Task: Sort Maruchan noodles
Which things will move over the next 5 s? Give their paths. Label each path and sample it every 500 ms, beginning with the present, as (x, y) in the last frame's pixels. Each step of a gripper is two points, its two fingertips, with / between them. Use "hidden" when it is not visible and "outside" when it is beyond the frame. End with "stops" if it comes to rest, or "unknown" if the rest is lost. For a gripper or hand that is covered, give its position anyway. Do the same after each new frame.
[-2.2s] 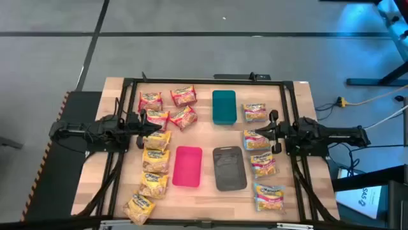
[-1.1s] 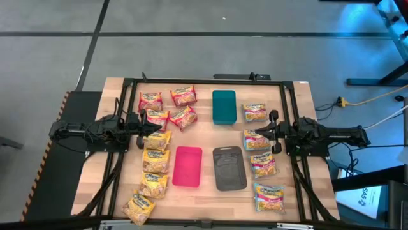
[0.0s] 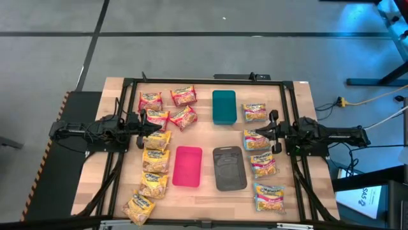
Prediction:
robot's left gripper: (162, 127)/(162, 127) (162, 125)/(162, 125) (162, 125)/(162, 125) (159, 119)/(159, 119) (155, 115)/(155, 115) (154, 107)/(154, 107) (154, 107)/(155, 110) (152, 110)/(153, 114) (149, 116)/(150, 120) (155, 117)/(156, 121) (157, 116)/(158, 120)
robot's right gripper: (255, 132)/(255, 131) (256, 135)/(256, 134) (255, 131)/(255, 130) (260, 125)/(260, 125) (265, 117)/(265, 116) (256, 118)/(256, 117) (256, 117)/(256, 115) (253, 121)/(255, 114) (253, 122)/(255, 114) stops

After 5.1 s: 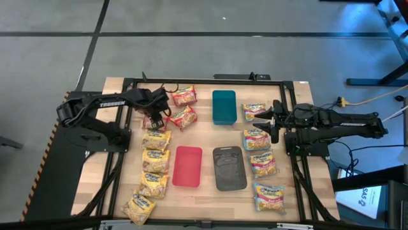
red Maruchan noodle packet: (156, 120) (155, 120) (156, 119) (158, 116) (158, 116) (158, 115) (159, 115) (162, 114) (163, 113) (164, 109) (165, 104)
robot's left gripper: (158, 116)/(159, 120) (158, 117)/(159, 119) (158, 116)/(158, 116) (159, 112)/(159, 112) (157, 111)/(157, 112) (149, 117)/(152, 120) (148, 118)/(151, 119) (151, 117)/(154, 117) (153, 117)/(154, 117) (156, 112)/(156, 112) (157, 110)/(157, 110)

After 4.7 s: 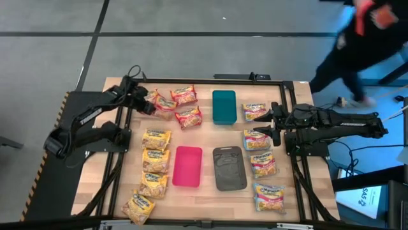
red Maruchan noodle packet: (164, 107) (166, 103) (175, 119) (185, 135) (192, 146) (194, 149) (196, 149) (196, 151) stops
robot's left gripper: (156, 109)/(156, 109) (160, 106)/(160, 106) (165, 117)/(165, 117) (176, 137)/(176, 137) (182, 151)/(182, 151) (184, 151)/(184, 151) (184, 150)/(185, 153) (185, 150)/(186, 153) (185, 148)/(186, 151) (182, 147)/(183, 150) (171, 128)/(173, 131)

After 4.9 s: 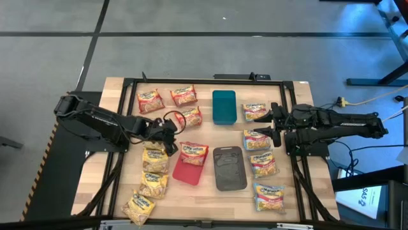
robot's left gripper: (174, 135)/(176, 138) (161, 108)/(164, 110) (167, 104)/(169, 105) (168, 116)/(169, 118) (164, 136)/(165, 139) (163, 141)/(164, 144) stops
robot's right gripper: (254, 130)/(254, 122) (254, 129)/(254, 121) (253, 127)/(254, 118) (238, 115)/(242, 107) (217, 99)/(222, 91) (200, 111)/(203, 105) (192, 119)/(194, 112) (191, 120)/(195, 109) (192, 123)/(196, 113) (193, 123)/(196, 118) (194, 122)/(194, 122)

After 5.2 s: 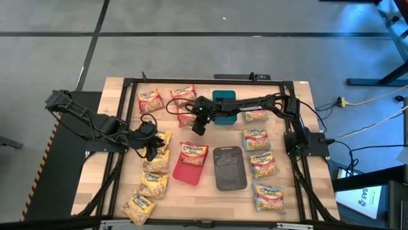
red Maruchan noodle packet: (189, 118) (187, 119) (188, 134) (188, 149) (188, 157) (189, 157) (189, 159) (189, 161) (189, 161) (189, 162) (187, 165)
robot's right gripper: (194, 121)/(194, 120) (195, 123)/(195, 123) (198, 138)/(198, 138) (195, 155)/(195, 155) (197, 160)/(197, 160) (198, 158)/(199, 157) (196, 162)/(199, 156) (190, 157)/(195, 147) (195, 157)/(199, 148) (199, 156)/(203, 148) (198, 157)/(200, 153)

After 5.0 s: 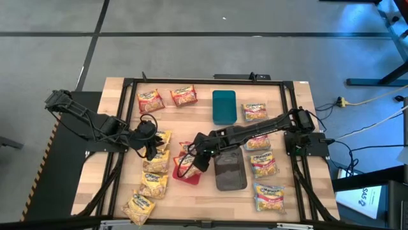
red Maruchan noodle packet: (187, 165) (187, 164) (184, 158) (191, 168) (190, 170) (190, 172) (190, 173) (190, 173) stops
robot's right gripper: (198, 157)/(200, 153) (197, 153)/(197, 152) (193, 153)/(193, 153) (196, 158)/(196, 157) (193, 157)/(195, 152) (193, 158)/(197, 149) (193, 160)/(198, 149) (194, 167)/(198, 157) (193, 168)/(197, 160) (193, 166)/(193, 164) (192, 164)/(192, 164)

